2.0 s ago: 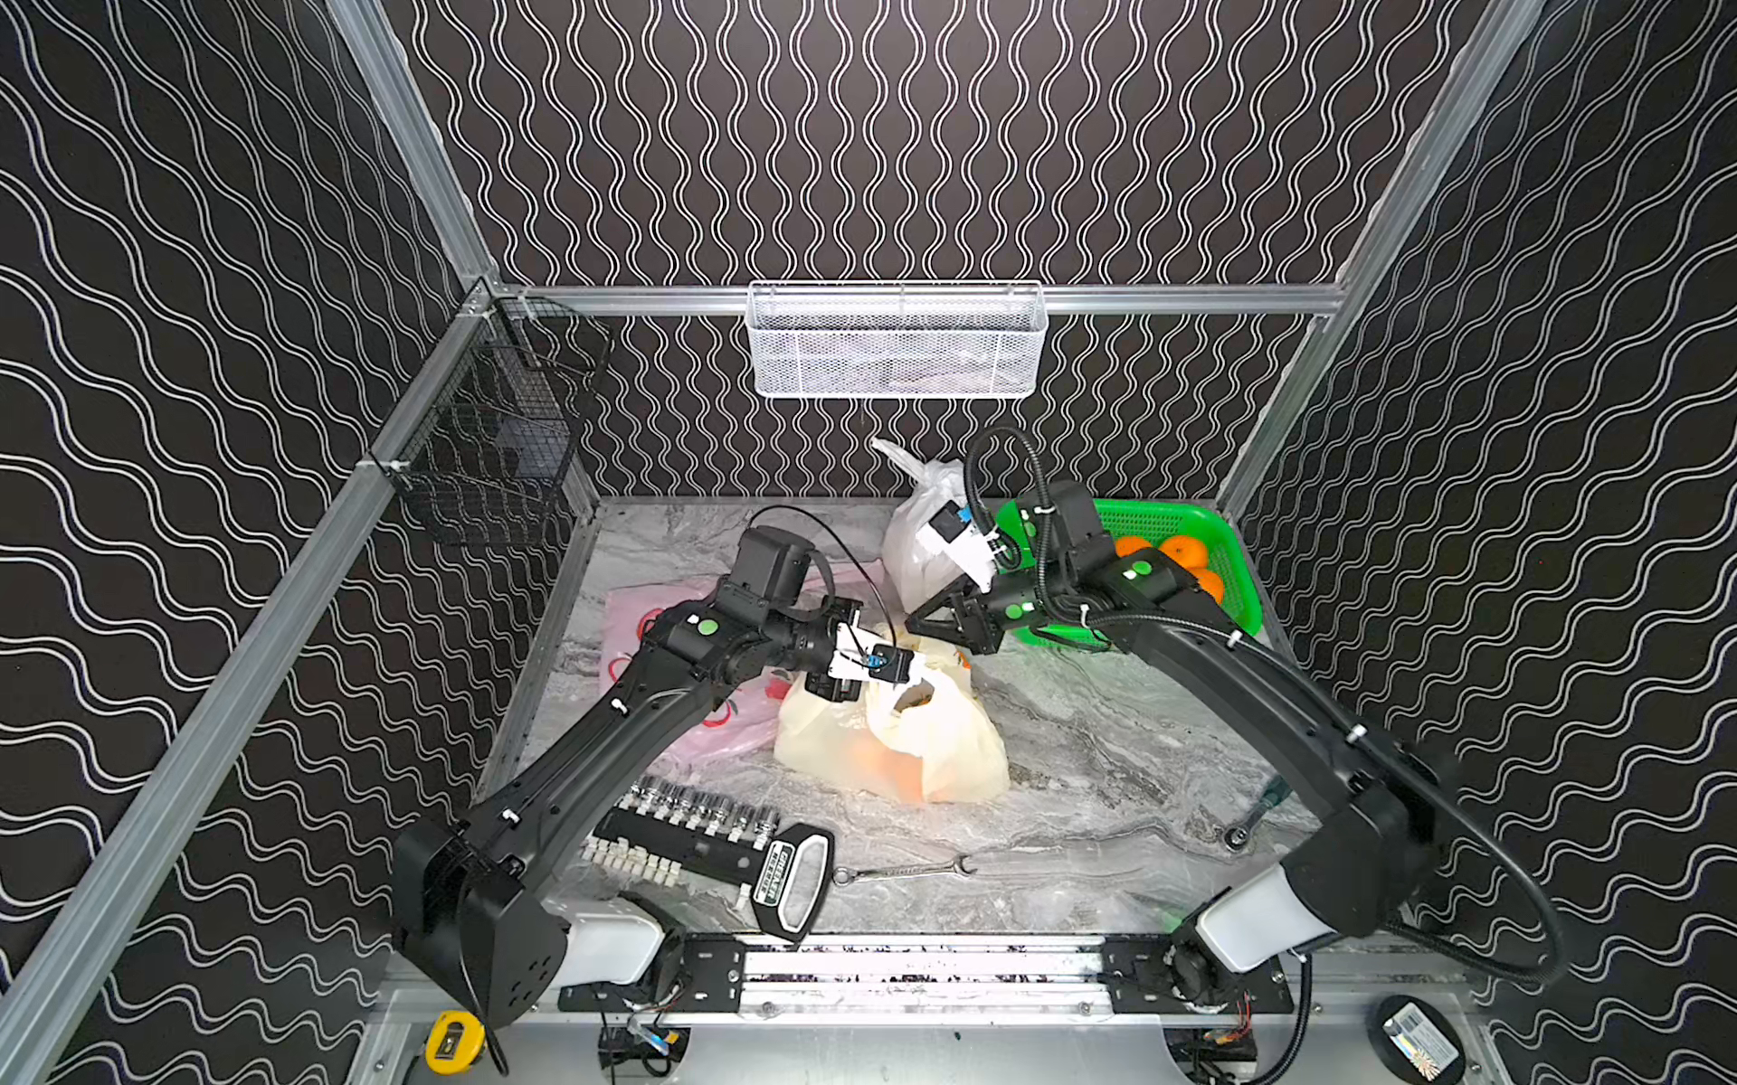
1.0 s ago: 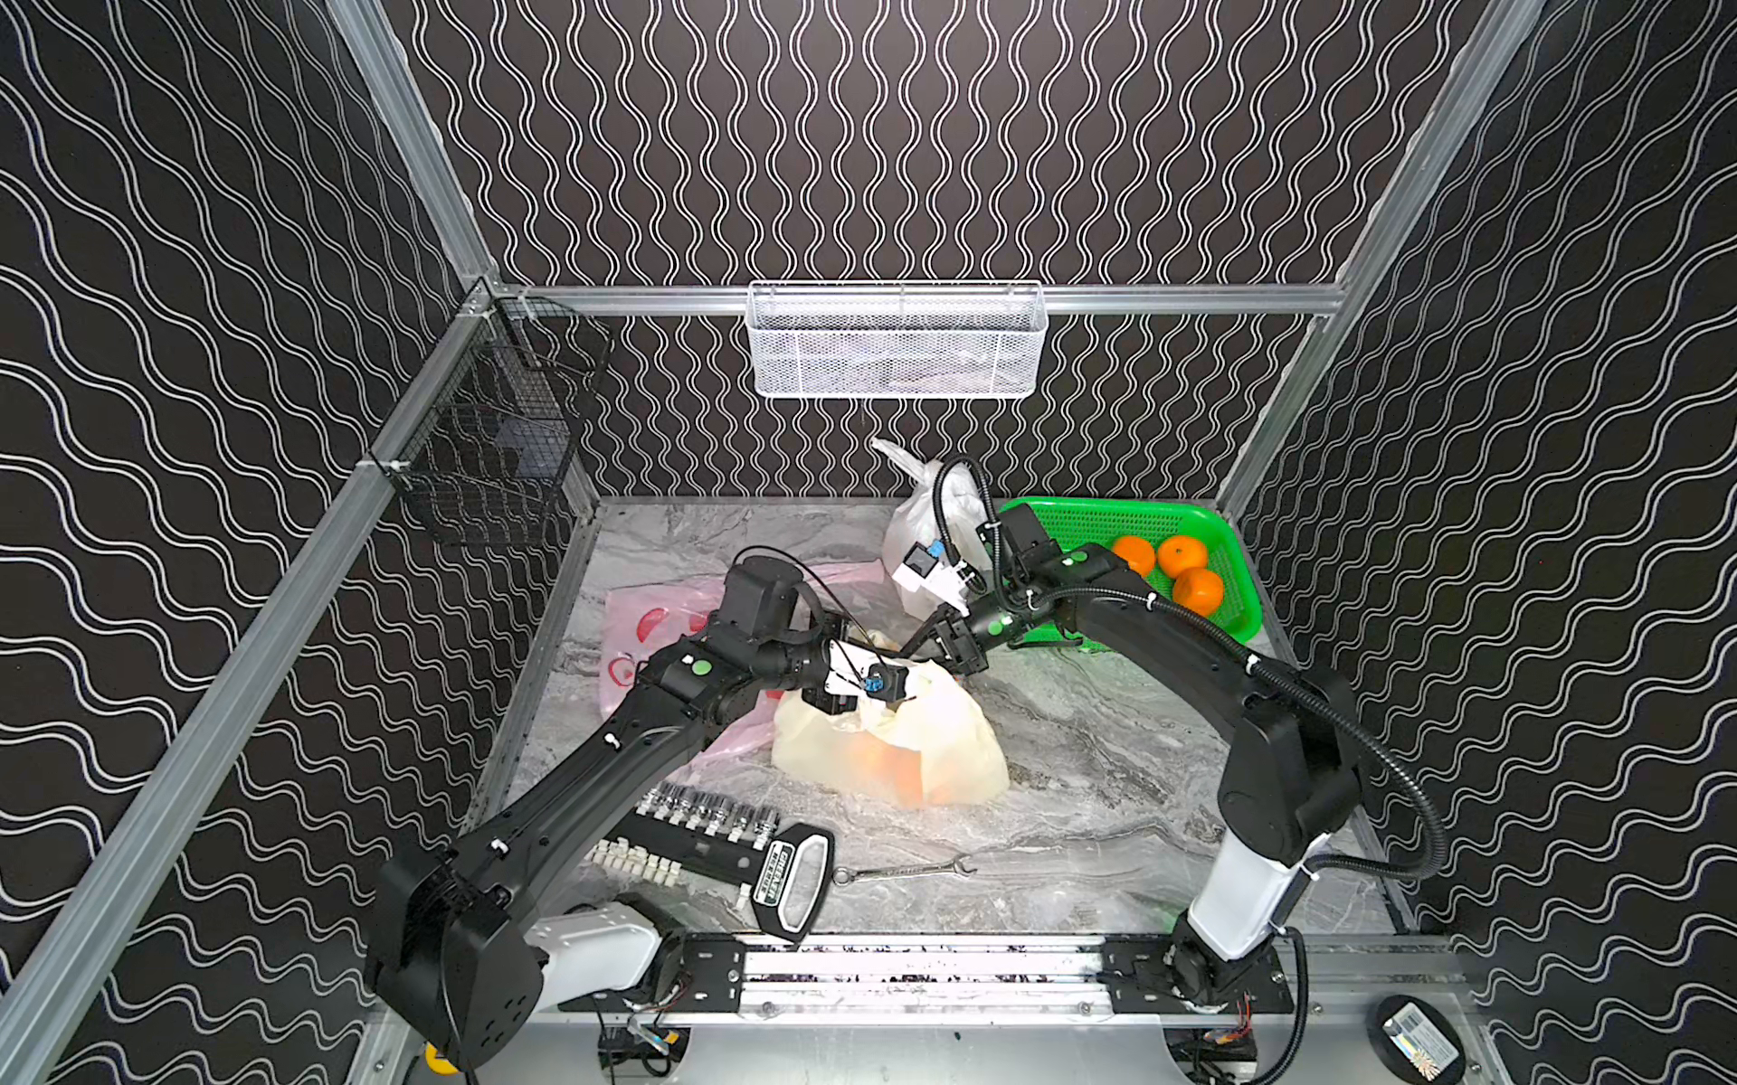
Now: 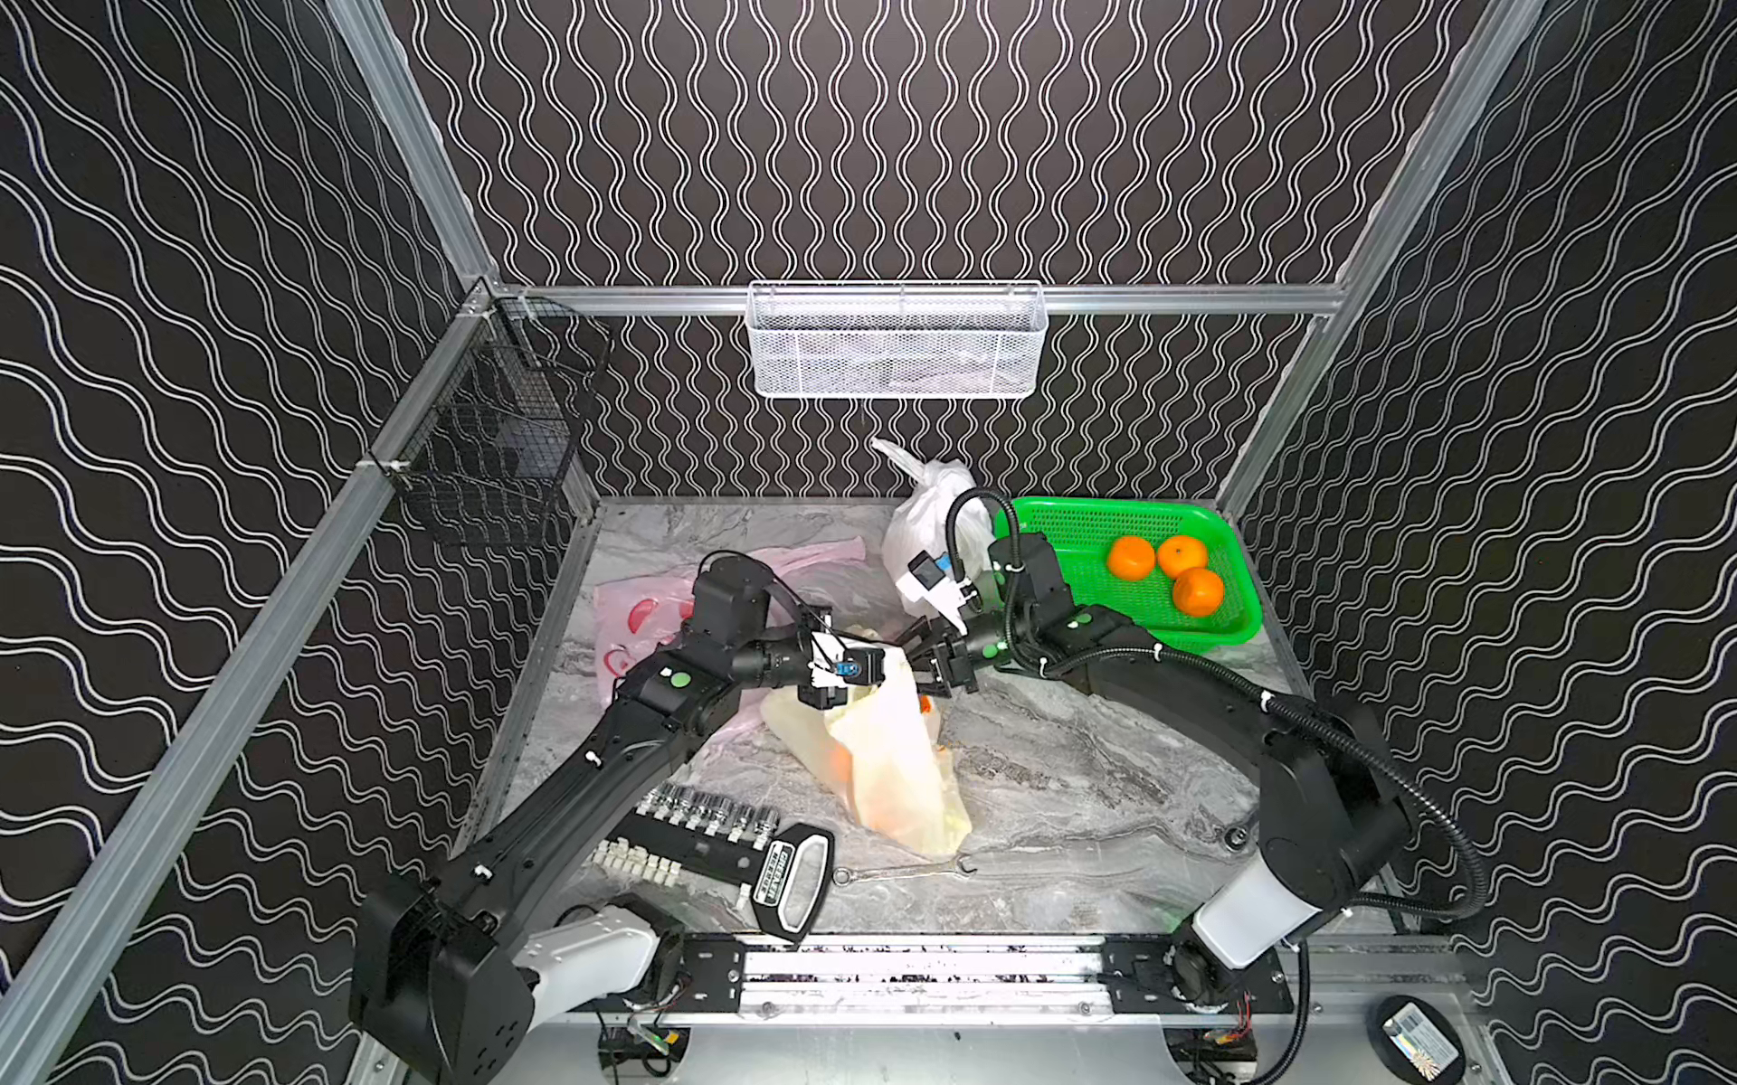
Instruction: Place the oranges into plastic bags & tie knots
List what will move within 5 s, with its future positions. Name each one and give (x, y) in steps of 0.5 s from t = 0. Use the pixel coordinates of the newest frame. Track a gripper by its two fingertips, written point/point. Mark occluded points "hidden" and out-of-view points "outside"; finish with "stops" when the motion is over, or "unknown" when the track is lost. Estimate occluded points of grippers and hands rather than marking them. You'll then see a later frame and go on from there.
yellow plastic bag: (877, 751) (877, 752) (894, 741) (908, 736) (915, 748) stops
robot's left gripper: (894, 647)/(895, 649) (891, 644)/(891, 646) (890, 638)/(890, 640) (930, 653)/(930, 655) (937, 677)/(938, 687) (894, 669)/(901, 700) (861, 674)/(871, 699) (879, 638)/(898, 672) (854, 566)/(905, 611) (779, 642)/(845, 655) (816, 680)/(847, 674)
robot's right gripper: (876, 683)/(873, 663) (871, 667)/(871, 660) (894, 632)/(894, 632) (948, 639)/(948, 639) (960, 663)/(960, 663) (956, 670)/(956, 670) (947, 677)/(947, 677) stops

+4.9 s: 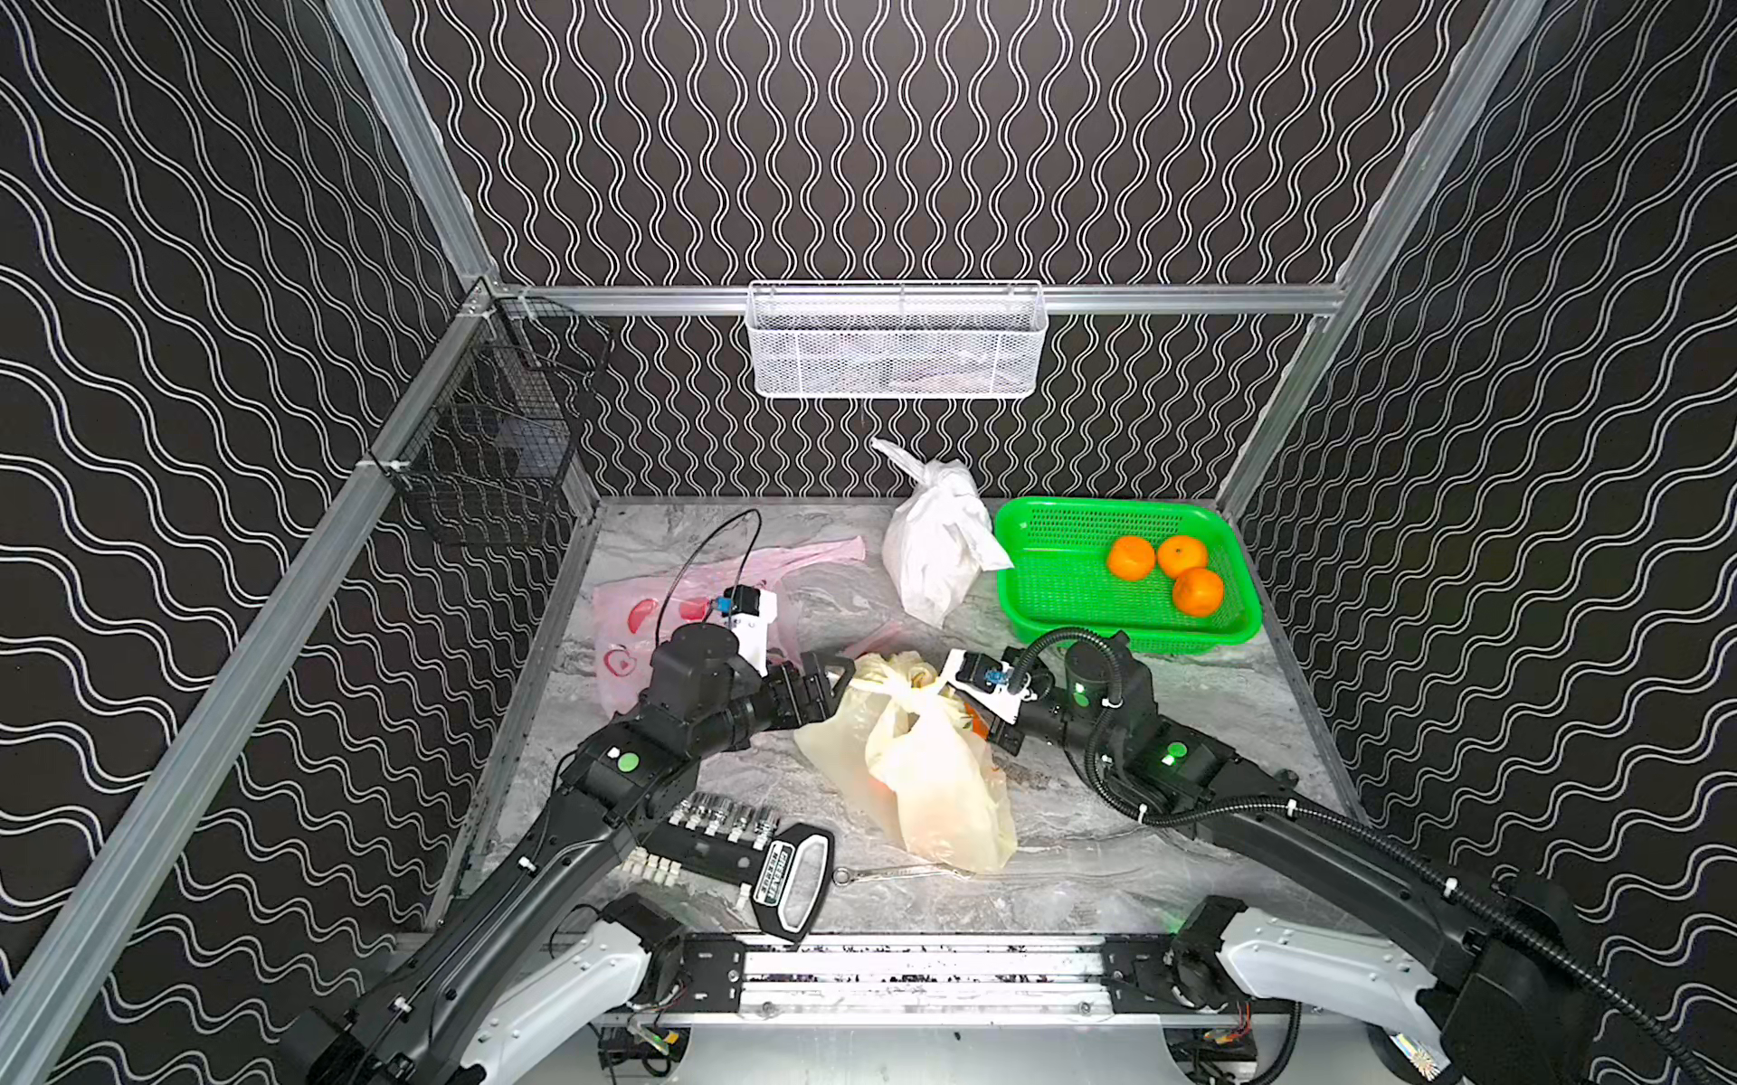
yellow plastic bag: (915, 762) (915, 751) (911, 735) (912, 724) (915, 722) (916, 723) (917, 724) (917, 730) (920, 732) (961, 681) (978, 660)
robot's left gripper: (801, 673)/(853, 666) (841, 660)/(843, 660) (800, 674)/(801, 674) (777, 690)/(779, 691) (773, 695)/(775, 695) (759, 654)/(827, 658) (775, 634)/(838, 631) (729, 670)/(793, 659) (732, 682)/(782, 671) (739, 662)/(778, 651) (752, 671)/(786, 661)
robot's right gripper: (940, 673)/(940, 673) (946, 663)/(946, 662) (986, 638)/(986, 638) (1034, 654)/(1034, 654) (1048, 662)/(1048, 662) (1033, 659)/(1097, 615) (948, 672)/(990, 629) (896, 694)/(935, 644) (918, 686)/(924, 679) (982, 639)/(982, 639) (1010, 622)/(1010, 622)

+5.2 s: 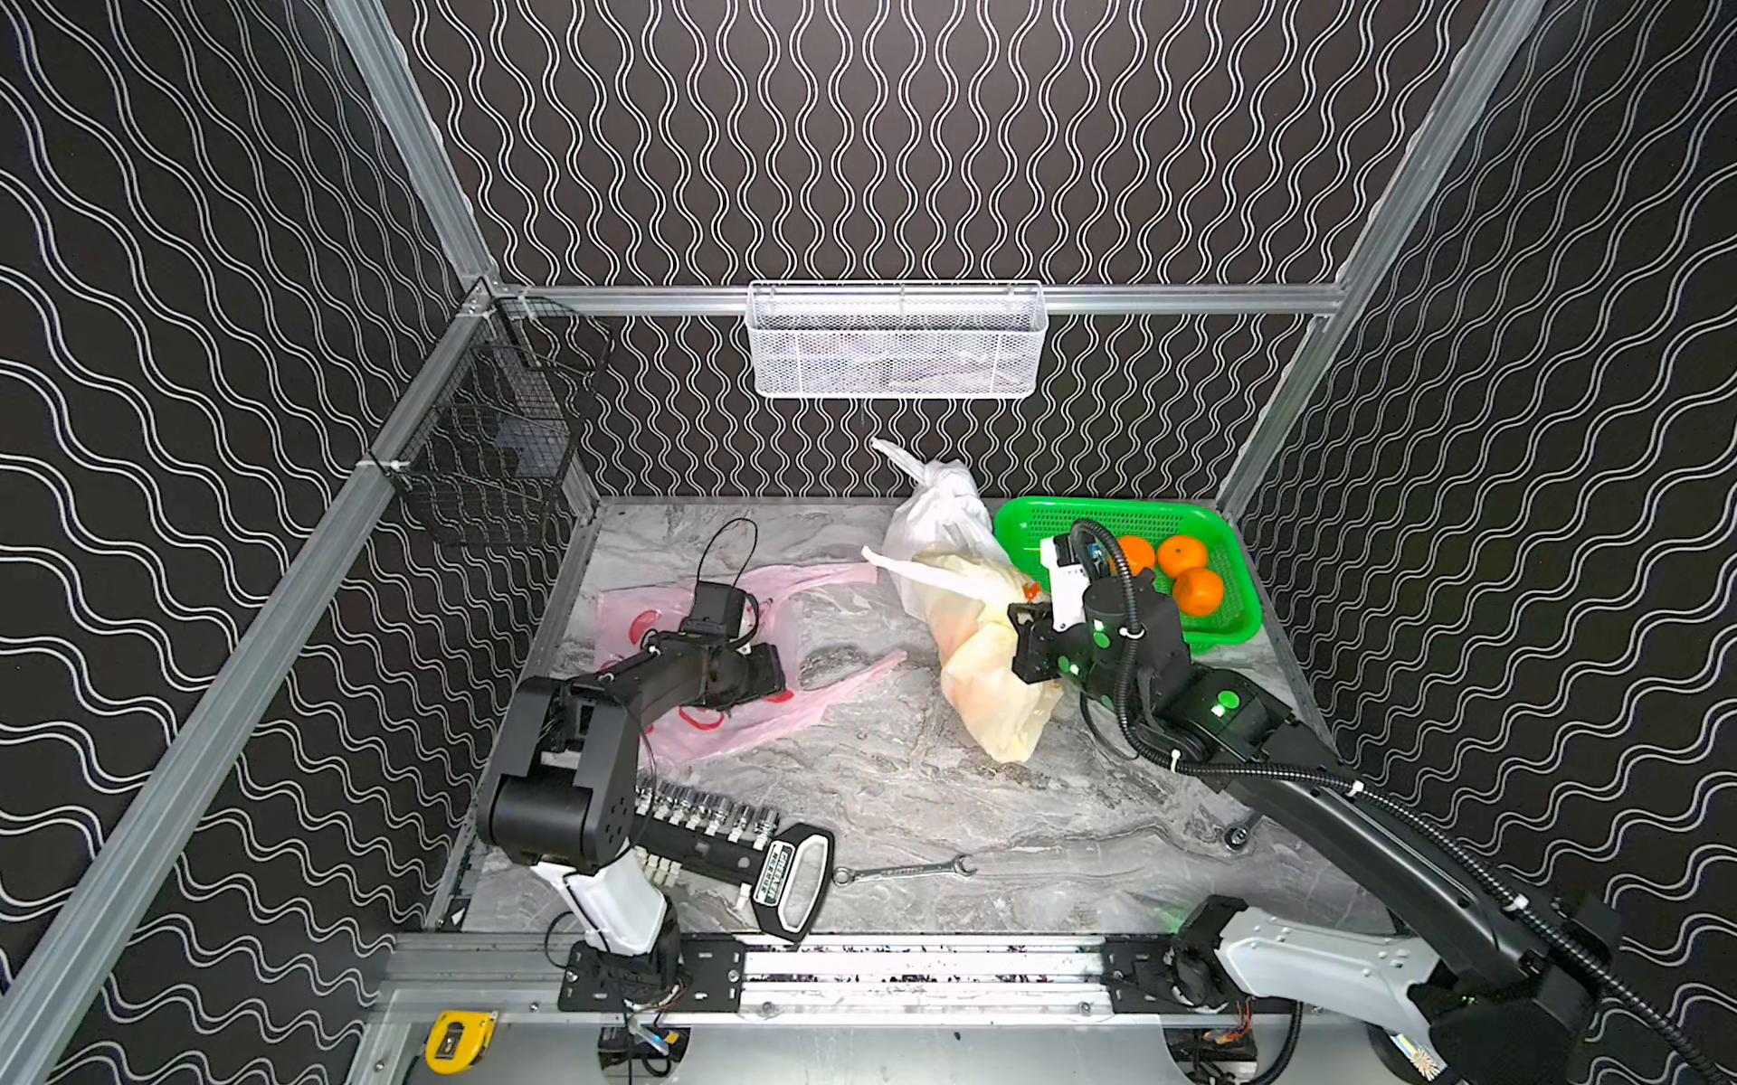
yellow plastic bag: (985, 651) (928, 613) (850, 574) (845, 540) stops
pink plastic bag: (719, 662) (760, 694) (768, 697) (768, 696) (768, 694) (768, 694) (772, 695) (785, 696) (827, 668) (860, 640) (871, 635)
robot's left gripper: (749, 689)/(784, 679) (739, 760)/(777, 747) (731, 737)/(776, 721) (726, 731)/(776, 714) (748, 723)/(802, 717) (765, 731)/(813, 733) (769, 731)/(795, 733) (775, 709)/(777, 709) (814, 644)/(815, 644) (841, 623)/(842, 623) (843, 638)/(844, 638)
robot's right gripper: (1010, 605)/(1011, 605) (957, 567)/(957, 567) (869, 517)/(870, 517) (844, 483)/(853, 484) (880, 501)/(942, 504) (949, 613)/(1010, 609) (933, 649)/(990, 639) (988, 615)/(1053, 625) (1034, 646)/(1079, 676) (964, 659)/(978, 687) (936, 614)/(952, 640)

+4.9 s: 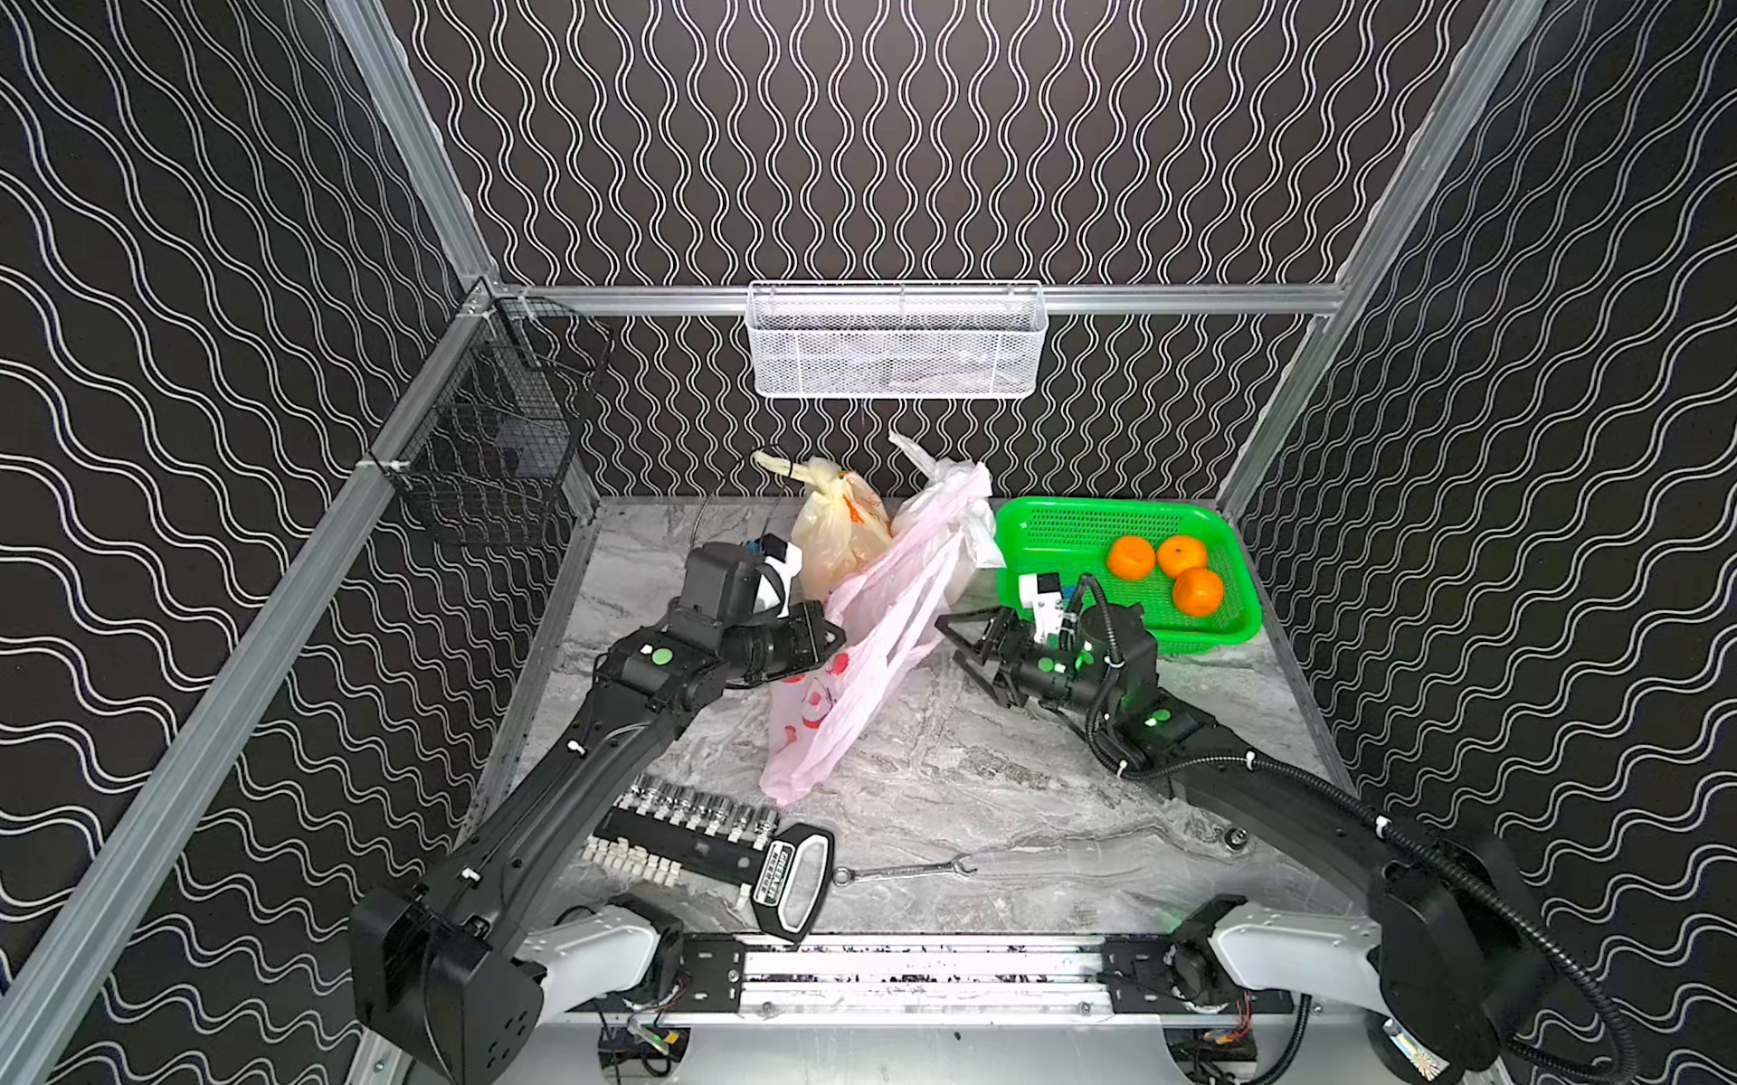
pink plastic bag: (871, 632) (871, 646) (915, 624) (925, 670) (907, 665) (931, 648) (922, 647) stops
orange: (1132, 556) (1132, 556) hidden (1132, 556) (1132, 556) (1132, 556) hidden hidden (1132, 556) (1130, 556) (1088, 565)
robot's left gripper: (843, 635)/(845, 635) (843, 636)/(845, 636) (872, 638)/(876, 637) (840, 626)/(903, 621) (867, 658)/(928, 669) (865, 658)/(866, 658) stops
robot's right gripper: (938, 623)/(953, 649) (937, 610)/(940, 614) (971, 597)/(972, 597) (951, 624)/(952, 624) (937, 621)/(938, 621) (993, 595)/(994, 595) (980, 588)/(1044, 584) (1109, 551)/(1179, 575) (1129, 536)/(1180, 568) (1116, 541)/(1165, 569) (1122, 547)/(1157, 565)

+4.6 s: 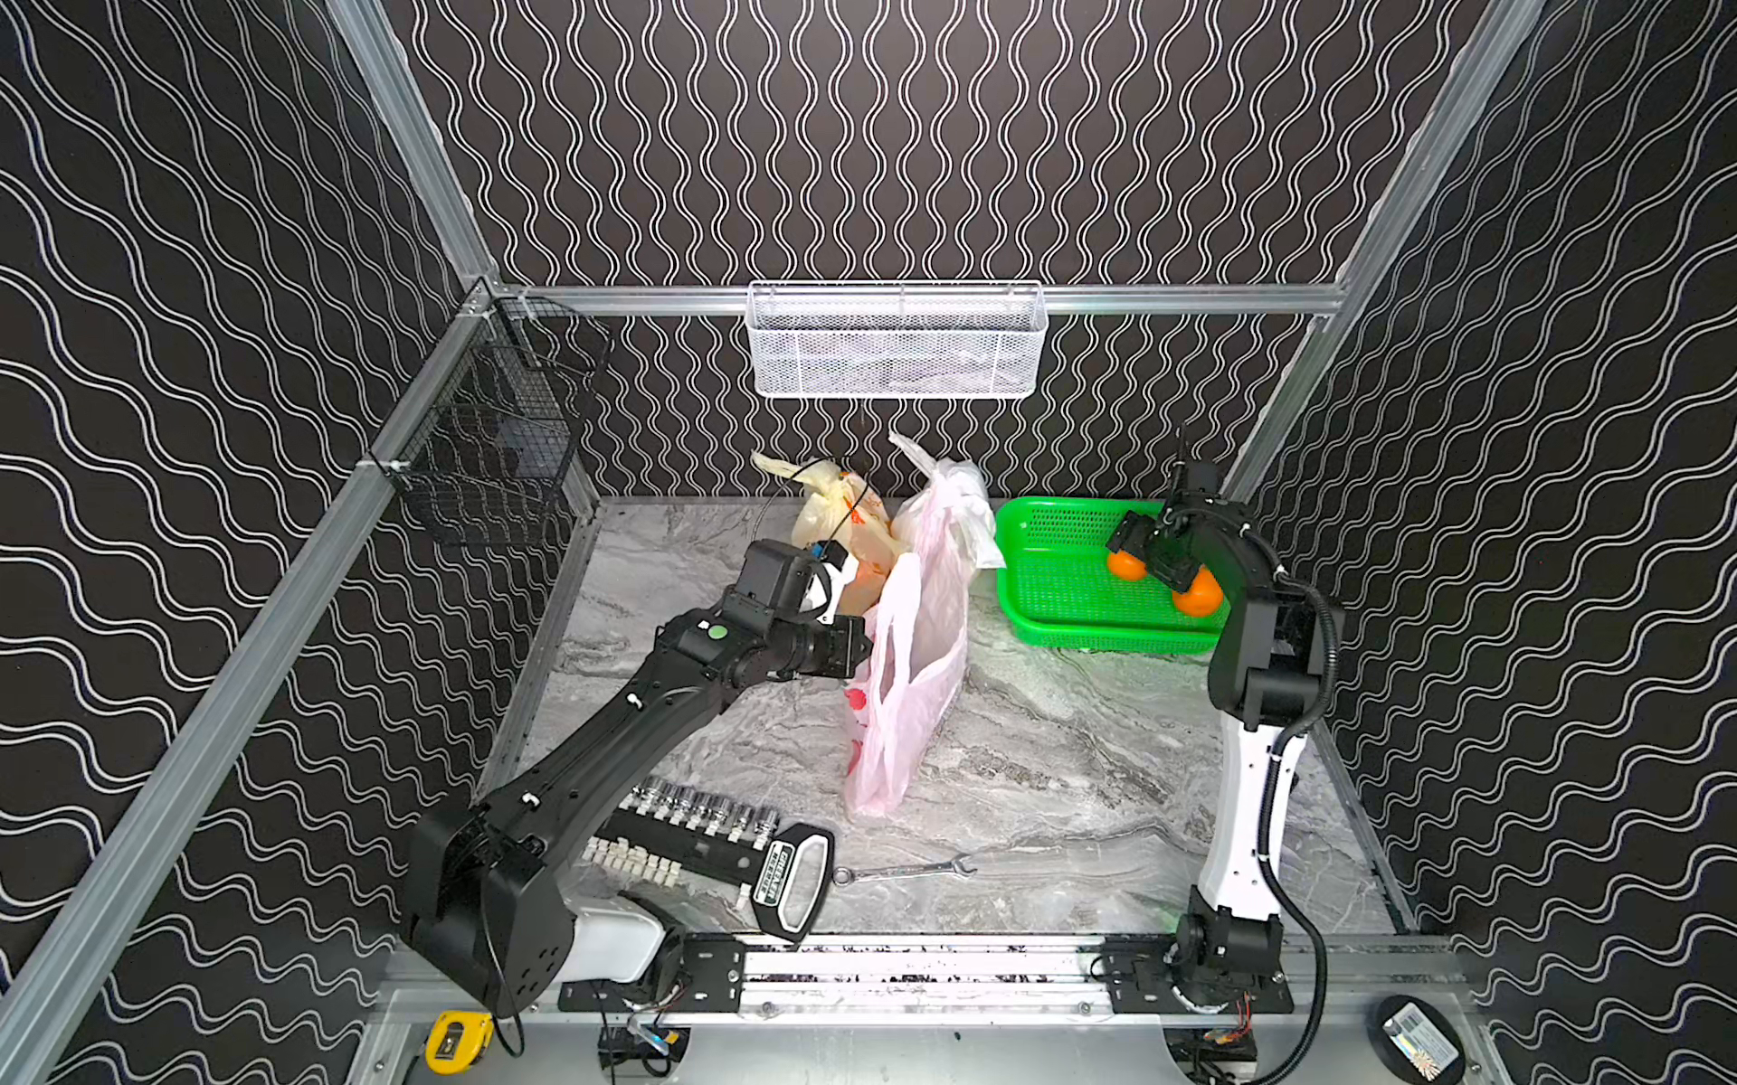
orange: (1129, 556) (1077, 567) (1026, 578) (974, 589) hidden hidden (852, 740) (852, 750) stops
robot's right gripper: (1116, 543)/(1163, 569) (1125, 551)/(1156, 566) (1110, 563)/(1140, 582) (960, 591)/(985, 590) (905, 607)/(952, 604) (1022, 622)/(1086, 630) (1138, 537)/(1212, 561) (1190, 555)/(1244, 576) (1189, 569)/(1239, 585) (1182, 591)/(1221, 602) (1193, 581)/(1223, 591)

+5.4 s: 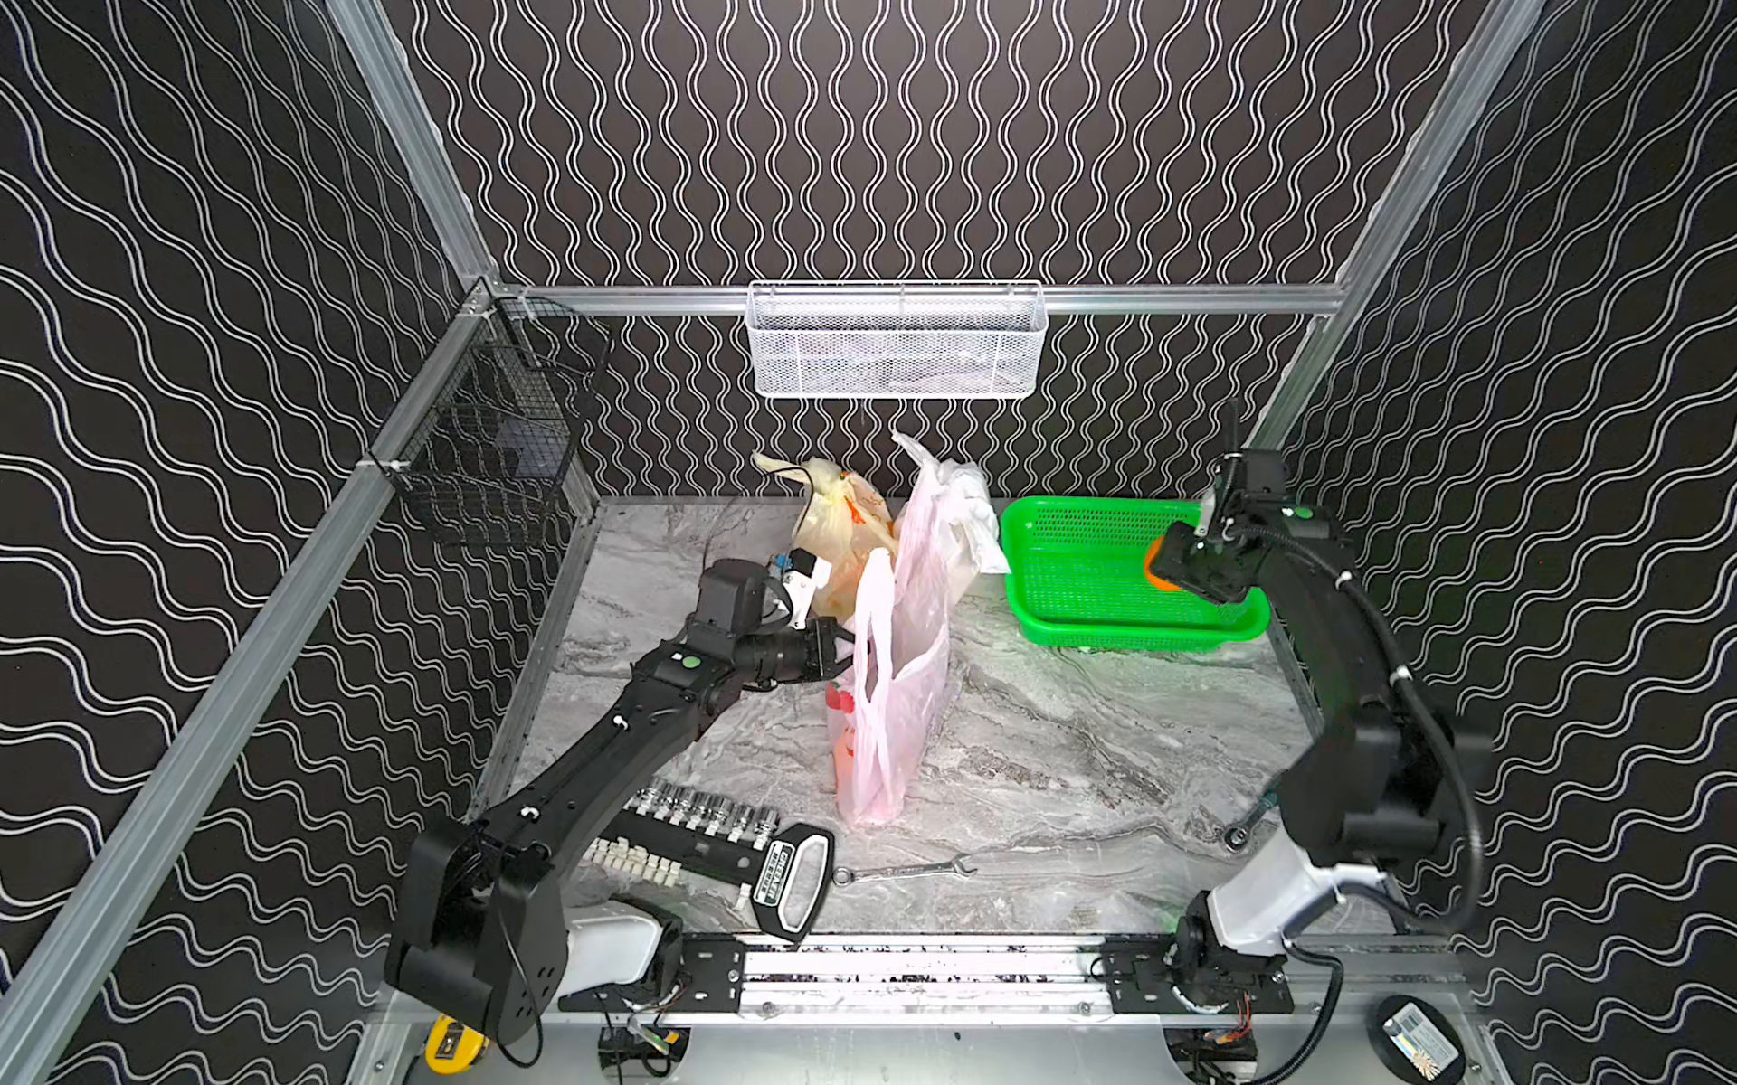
orange: (1164, 564) (1022, 572) (925, 605) hidden hidden hidden hidden hidden (890, 700) stops
orange: hidden hidden (1183, 559) (1183, 559) (1183, 559) (1183, 559) (1183, 559) (1183, 559) (1186, 561) (1085, 589) (984, 617)
robot's left gripper: (868, 647)/(868, 646) (868, 626)/(869, 626) (866, 633)/(867, 633) (852, 630)/(854, 629) (850, 653)/(851, 654) (853, 663)/(855, 663) (849, 668)/(851, 668) (849, 677)/(851, 677) (851, 676)/(853, 676) (875, 653)/(877, 653) (868, 644)/(869, 644)
robot's right gripper: (1153, 563)/(1184, 575) (1012, 574)/(1034, 574) (912, 617)/(936, 613) (971, 611)/(1019, 601) (1137, 560)/(1197, 587) (1174, 541)/(1222, 573) (1167, 542)/(1212, 570) (1169, 545)/(1205, 566) (1173, 550)/(1203, 569) (1108, 550)/(1137, 569) (978, 621)/(1003, 621)

